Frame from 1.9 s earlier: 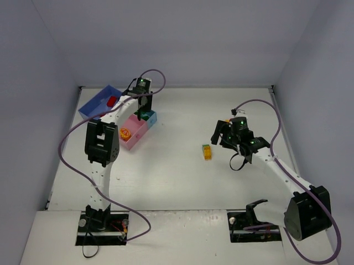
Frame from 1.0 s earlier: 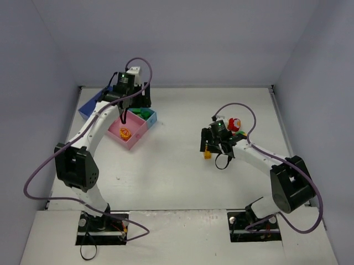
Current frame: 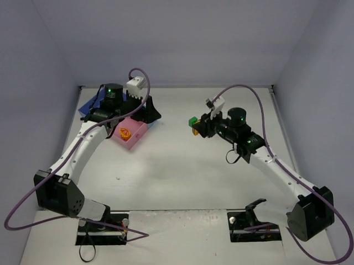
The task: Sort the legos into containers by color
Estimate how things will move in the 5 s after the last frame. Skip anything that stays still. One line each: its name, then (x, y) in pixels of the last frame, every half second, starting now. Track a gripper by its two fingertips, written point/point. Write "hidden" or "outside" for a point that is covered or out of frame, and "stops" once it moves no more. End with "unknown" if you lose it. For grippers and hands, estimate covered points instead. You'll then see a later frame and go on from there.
yellow brick with black stripes: (196, 128) (184, 120) (180, 126) (180, 126) (183, 126) (193, 128) (196, 133) (198, 136) (196, 135) (191, 129) (186, 124)
small green square brick: (193, 121) (179, 117) (175, 123) (175, 123) (176, 122) (170, 120) (149, 114) (137, 110) (136, 111) hidden (136, 111)
robot's left gripper: (150, 111)/(160, 115) (166, 105)/(169, 116) (175, 112)/(176, 123) (176, 117)/(176, 127) (178, 122)/(178, 126) (174, 120)/(174, 124) (151, 105)/(154, 106) (140, 101)/(145, 101) (137, 103)/(147, 103) (169, 112)/(175, 120) (175, 122)/(181, 132)
robot's right gripper: (193, 125)/(197, 122) (182, 119)/(183, 115) (179, 125)/(179, 121) (179, 126)/(179, 121) (179, 126)/(179, 121) (193, 127)/(193, 123) (196, 132)/(197, 128) (196, 133)/(198, 130) (194, 134)/(196, 130) (188, 127)/(190, 124) (185, 120)/(187, 117)

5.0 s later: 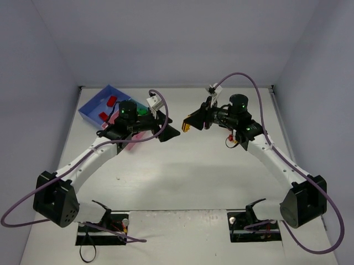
yellow brick with black stripes: (186, 124) (187, 123) (177, 122) (161, 121) (134, 129) stops
robot's left gripper: (174, 122)/(180, 132) (185, 121)/(193, 131) (189, 117)/(191, 119) (169, 125)/(171, 126) (126, 122)/(129, 122) (123, 122)/(135, 120) (128, 122)/(140, 121) (132, 124)/(144, 124) stops
robot's right gripper: (185, 120)/(187, 118) (183, 117)/(186, 115) (183, 114)/(186, 113) (194, 110)/(204, 109) (230, 119)/(243, 125) (232, 131)/(246, 135) (235, 132)/(249, 135) (236, 131)/(251, 128) (232, 137)/(246, 133) (232, 138)/(246, 133) (233, 141)/(245, 137)

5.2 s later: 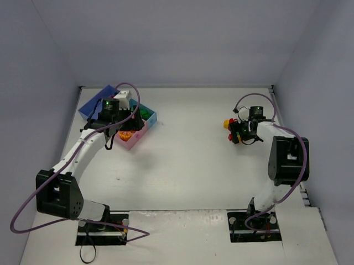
small red lego piece: (231, 137) (222, 135) (193, 121) (179, 122) (177, 122) (178, 123) (178, 124) (154, 114) (111, 105) hidden hidden
green lego piece: (239, 134) hidden hidden (185, 115) (184, 116) (186, 118) (187, 120) (189, 128) (191, 130) (190, 132) (186, 132)
long yellow brick: (238, 138) (230, 135) hidden (188, 120) (187, 121) (187, 123) (188, 125) (191, 131) (193, 133) (192, 135) (189, 136)
robot's left gripper: (132, 124)/(144, 124) (132, 124)/(144, 124) (145, 116)/(156, 113) (167, 117)/(175, 116) (173, 126)/(182, 126) (179, 125)/(182, 125) (177, 126)/(179, 126) (148, 115)/(151, 114) (110, 105)/(113, 104) (104, 110)/(116, 105) (140, 106)/(151, 103)
robot's right gripper: (233, 141)/(244, 137) (230, 139)/(239, 136) (196, 124)/(204, 115) (181, 126)/(188, 115) (181, 126)/(188, 116) (182, 126)/(188, 115) (184, 131)/(190, 121) (187, 137)/(194, 127) (189, 139)/(196, 129) (189, 141)/(196, 131) (184, 142)/(190, 131)

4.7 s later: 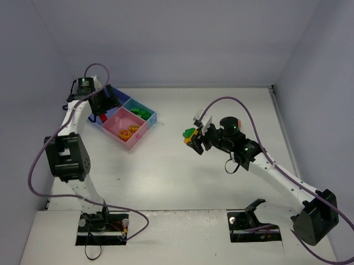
green lego piece: (189, 133) (184, 131) (185, 132) (187, 133) (186, 133) (170, 123) (153, 113) (141, 106) (134, 108) (131, 108) (131, 108)
long yellow brick: (191, 136) (186, 135) (187, 137) (188, 137) (189, 139) (192, 141) (194, 144) (193, 143) (192, 144) (187, 139) (164, 126)
robot's left gripper: (110, 111)/(122, 105) (164, 118)/(173, 116) (179, 134)/(187, 134) (185, 136)/(188, 136) (185, 136)/(187, 135) (177, 128)/(179, 128) (153, 116)/(156, 116) (141, 106)/(145, 106) (134, 105)/(138, 105) (128, 104)/(138, 102) (105, 102)/(121, 98)
robot's right gripper: (187, 143)/(193, 133) (183, 141)/(188, 131) (183, 143)/(188, 132) (185, 144)/(190, 133) (186, 146)/(191, 135) (189, 152)/(195, 142) (190, 150)/(198, 140) (190, 149)/(198, 140) (190, 149)/(197, 140) (186, 145)/(193, 137) (155, 126)/(161, 118)

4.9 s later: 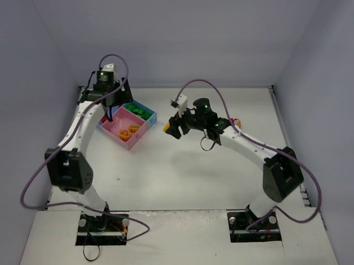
long yellow brick: (169, 126) (150, 126) (131, 125) (126, 125) stops
red rounded brick with flower print: (236, 124) (236, 124) (236, 124) (236, 124) (236, 124) (236, 125) (219, 134) (213, 137) stops
red curved brick with yellow piece: (228, 124) (228, 124) (228, 124) (228, 124) (228, 124) (228, 125) (212, 133) (206, 136) stops
robot's left gripper: (116, 102)/(131, 98) (95, 123)/(112, 118) (99, 135)/(116, 130) (104, 133)/(120, 129) (113, 136)/(129, 132) (117, 138)/(132, 135) (119, 140)/(134, 137) stops
robot's right gripper: (166, 131)/(172, 122) (127, 123)/(131, 114) (124, 121)/(133, 110) (166, 108)/(180, 100) (235, 105)/(250, 104) (228, 119)/(240, 118) (205, 131)/(217, 129) (201, 133)/(213, 132) (199, 137)/(210, 133) (209, 130)/(219, 118) (209, 142)/(217, 130)

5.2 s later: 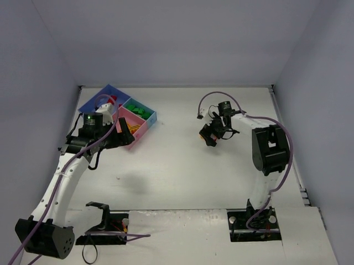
red rounded brick with flower print: (212, 136) (211, 135) hidden (180, 145) (176, 145) (176, 145) (166, 135) (117, 104) (110, 107) stops
red curved brick with yellow piece: (204, 135) (181, 139) (155, 139) (151, 141) stops
robot's left gripper: (119, 142)/(134, 139) (119, 143)/(134, 141) (126, 143)/(140, 140) (148, 141)/(161, 140) (165, 143)/(177, 143) (176, 146)/(182, 146) (169, 135)/(172, 136) (110, 96)/(114, 95) (99, 102)/(109, 100) (109, 111)/(121, 108) (110, 131)/(123, 128)
robot's right gripper: (207, 145)/(214, 132) (206, 142)/(211, 135) (195, 142)/(200, 134) (177, 152)/(181, 142) (172, 152)/(176, 141) (173, 153)/(177, 142) (174, 150)/(185, 134) (184, 144)/(199, 133) (184, 147)/(199, 137) (175, 149)/(189, 140) (150, 147)/(164, 138)

